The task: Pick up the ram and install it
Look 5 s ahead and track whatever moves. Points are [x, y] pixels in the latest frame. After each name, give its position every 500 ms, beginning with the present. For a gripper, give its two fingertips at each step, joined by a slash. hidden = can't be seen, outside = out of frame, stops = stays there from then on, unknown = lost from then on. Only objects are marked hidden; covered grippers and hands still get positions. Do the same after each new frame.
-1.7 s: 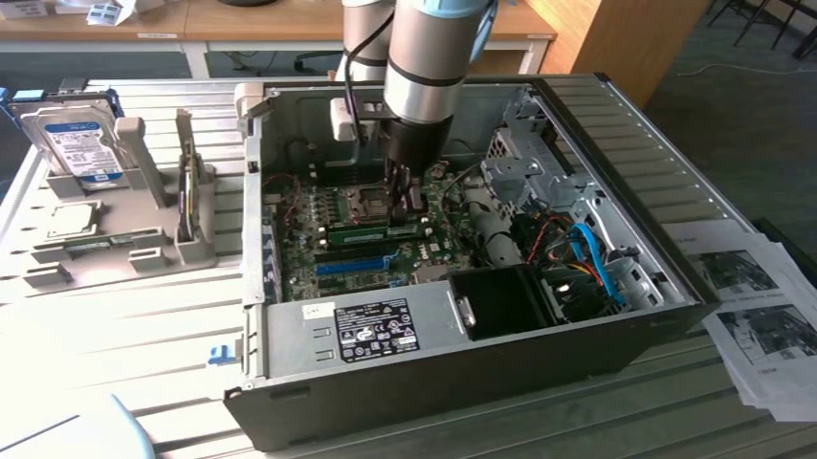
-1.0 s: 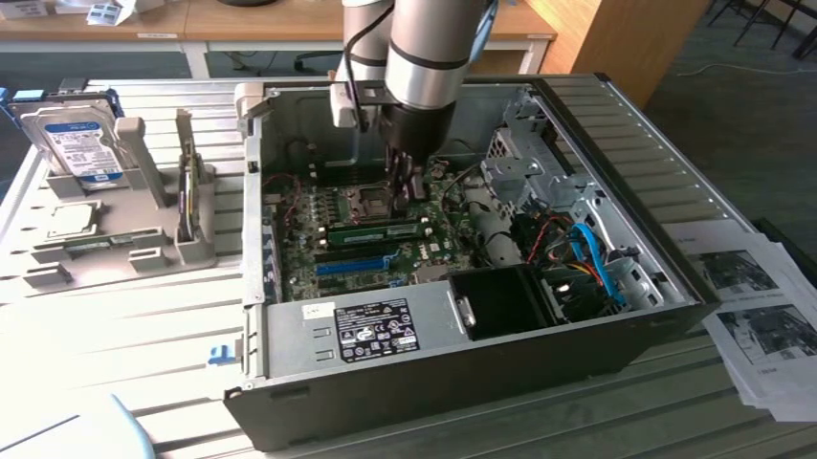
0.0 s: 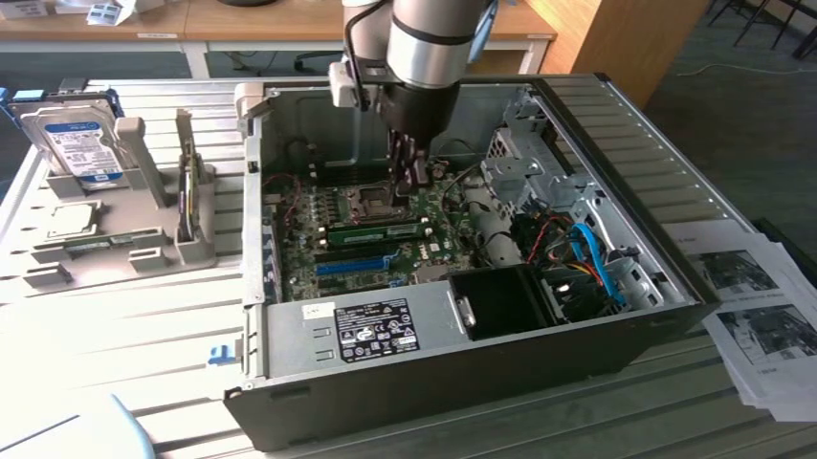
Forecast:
black robot gripper: [391, 204]/[394, 201] [392, 199]/[395, 197] [392, 196]/[396, 193] [392, 191]/[396, 189] [392, 186]/[396, 184] [392, 182]/[396, 179] [392, 178]/[396, 176] stops

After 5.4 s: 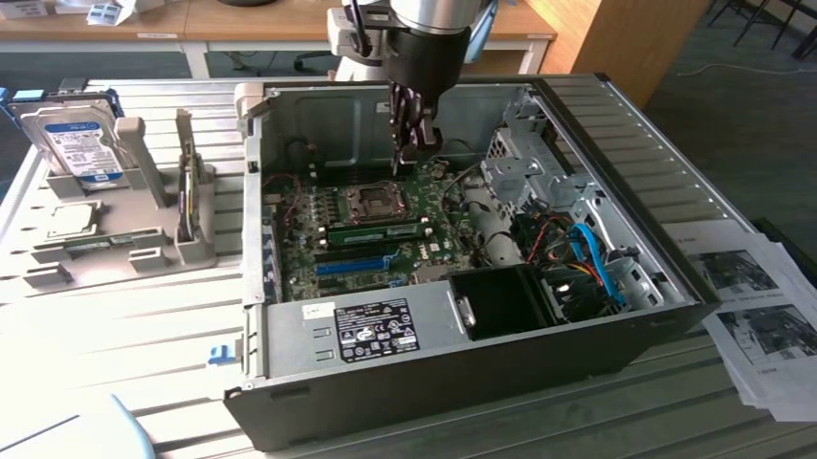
black robot gripper: [392, 175]/[396, 172] [392, 175]/[396, 172] [392, 175]/[396, 172] [392, 175]/[396, 172] [392, 175]/[396, 172] [393, 174]/[397, 171] [396, 173]/[400, 171] [404, 173]/[407, 171] [411, 173]/[414, 171] [415, 173]/[419, 171] [417, 173]/[421, 171]

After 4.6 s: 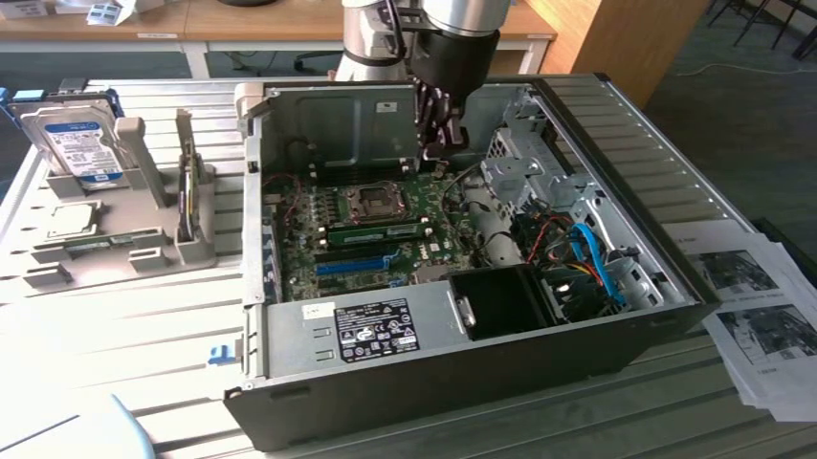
black robot gripper: [416, 173]/[420, 171] [418, 173]/[422, 171] [419, 175]/[423, 172] [419, 178]/[423, 175] [419, 181]/[423, 179] [418, 186]/[422, 183] [417, 190]/[421, 187] [417, 194]/[421, 191] [417, 198]/[421, 195] [417, 202]/[421, 199] [417, 205]/[421, 202]

